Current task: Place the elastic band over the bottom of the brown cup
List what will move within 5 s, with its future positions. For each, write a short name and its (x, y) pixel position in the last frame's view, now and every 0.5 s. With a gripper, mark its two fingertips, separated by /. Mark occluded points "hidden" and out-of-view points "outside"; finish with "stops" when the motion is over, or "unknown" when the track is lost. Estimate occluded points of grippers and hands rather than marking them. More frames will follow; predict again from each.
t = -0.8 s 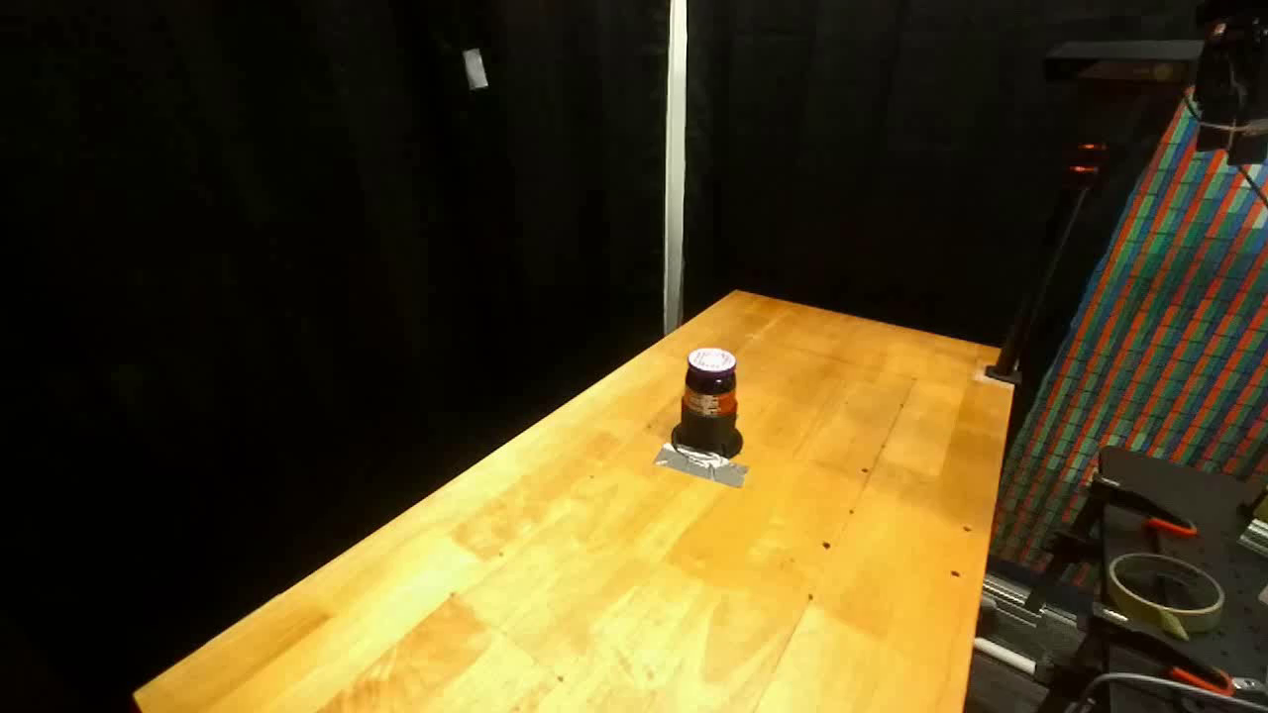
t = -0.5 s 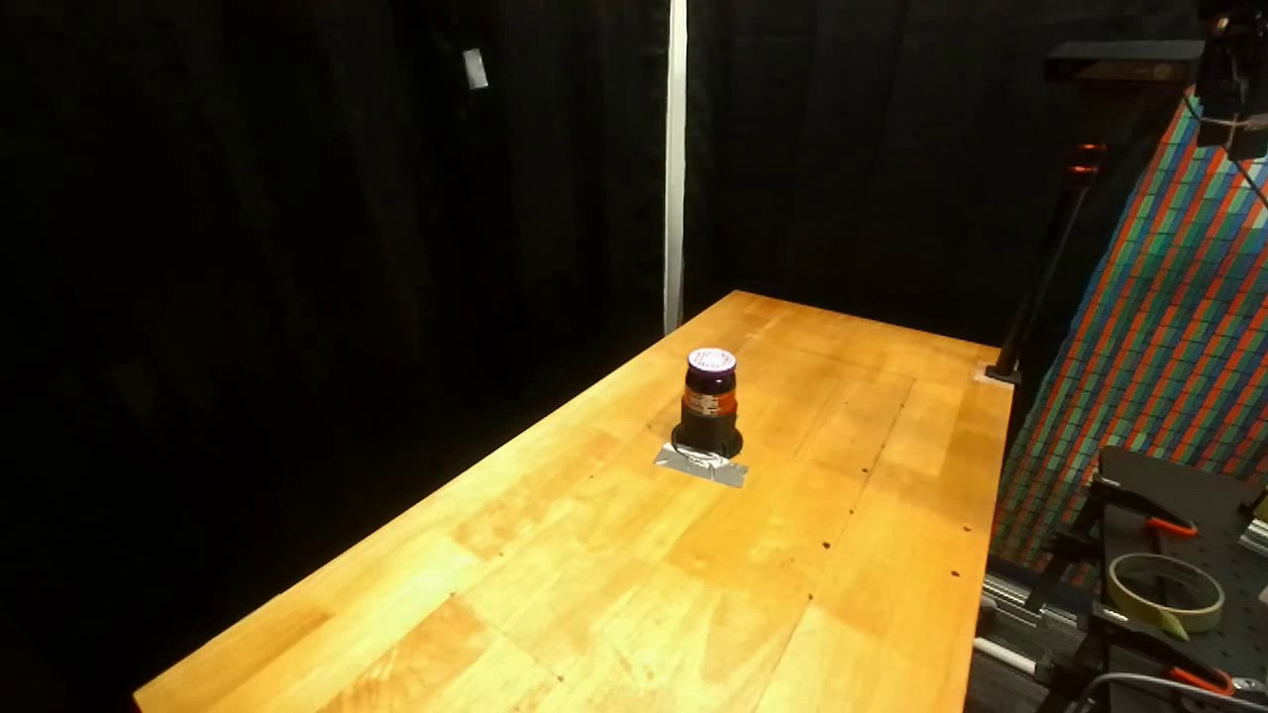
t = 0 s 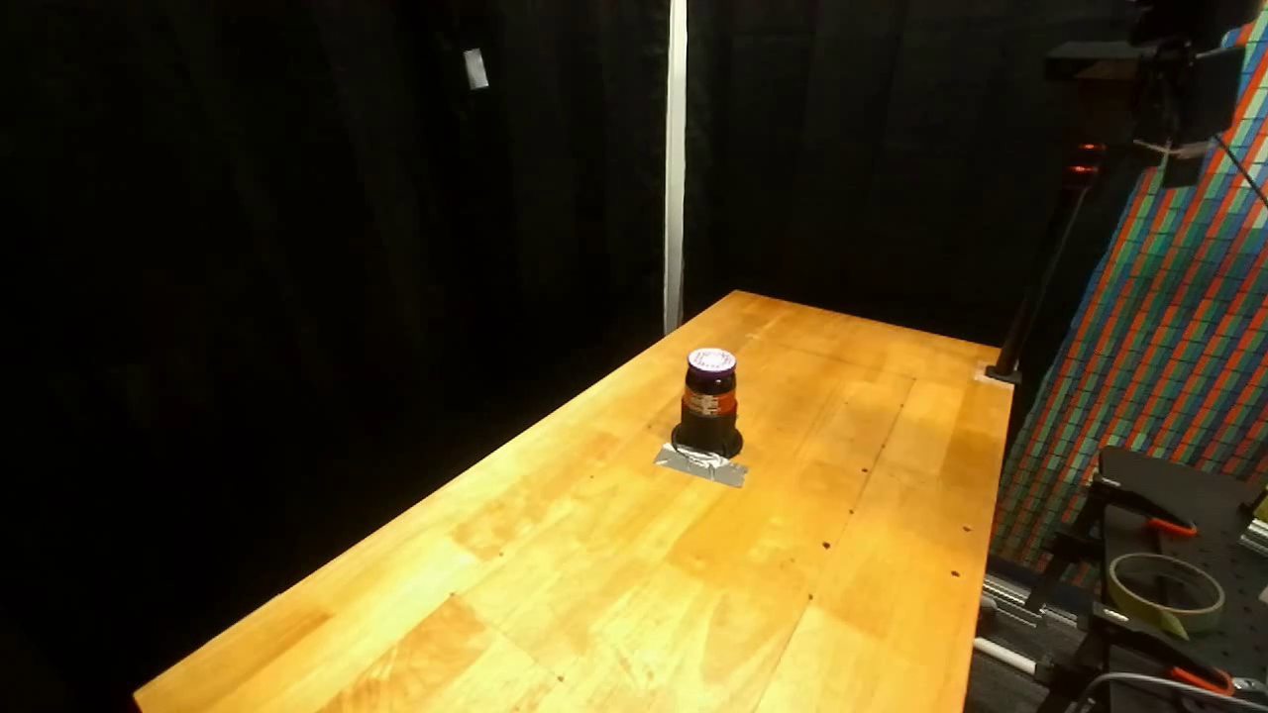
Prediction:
thin elastic band: (1167, 151) (962, 240) (838, 286) (748, 321) (715, 334) (698, 341) (701, 352) (705, 363) (710, 373) (722, 376) (730, 379)
gripper: (1147, 163)/(1178, 182) (954, 241)/(957, 273) (817, 298)/(801, 330) (752, 315)/(732, 346) (725, 327)/(702, 357) (707, 335)/(682, 363) (706, 355)/(680, 383) (712, 364)/(687, 394) (722, 366)/(698, 396) (751, 372)/(734, 400) (771, 380)/(759, 407)

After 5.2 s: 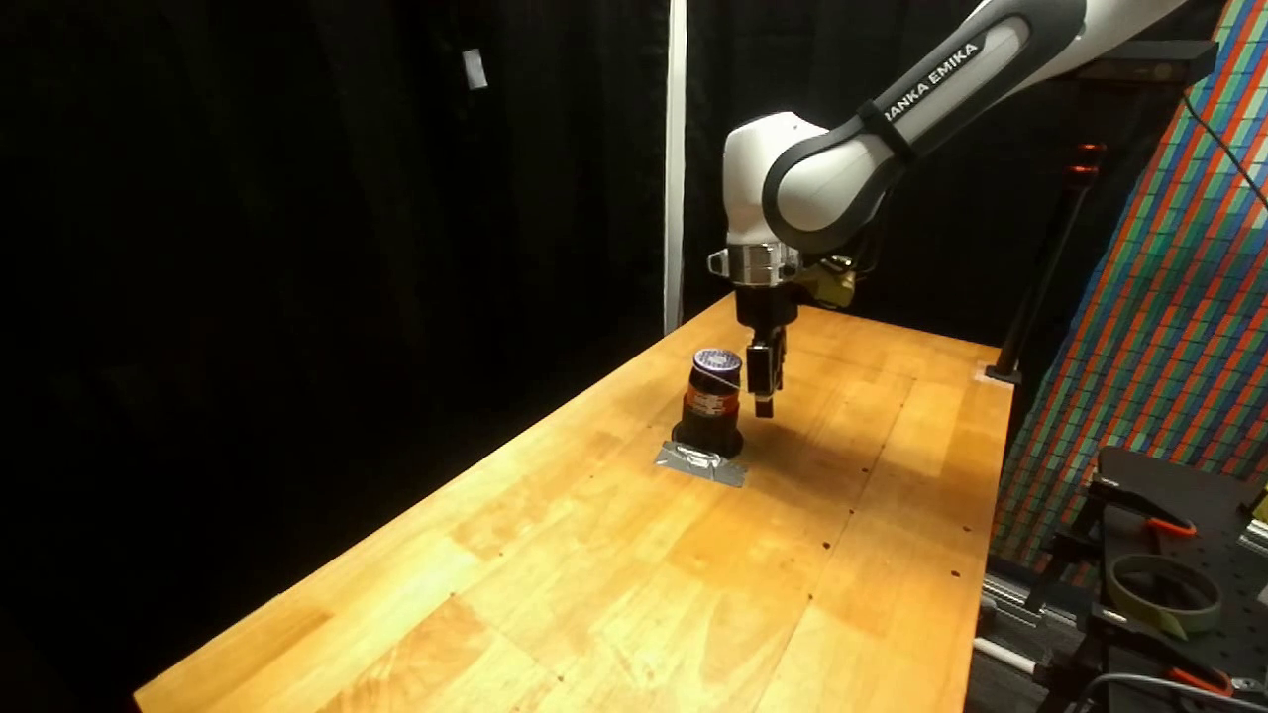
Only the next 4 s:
gripper: (775, 389)/(766, 415) (775, 402)/(773, 414) (775, 409)/(774, 413) (772, 400)/(771, 402) (782, 393)/(781, 394) (793, 373)/(792, 374) (797, 383)/(796, 384) (793, 369)/(793, 370) (805, 399)/(803, 405)

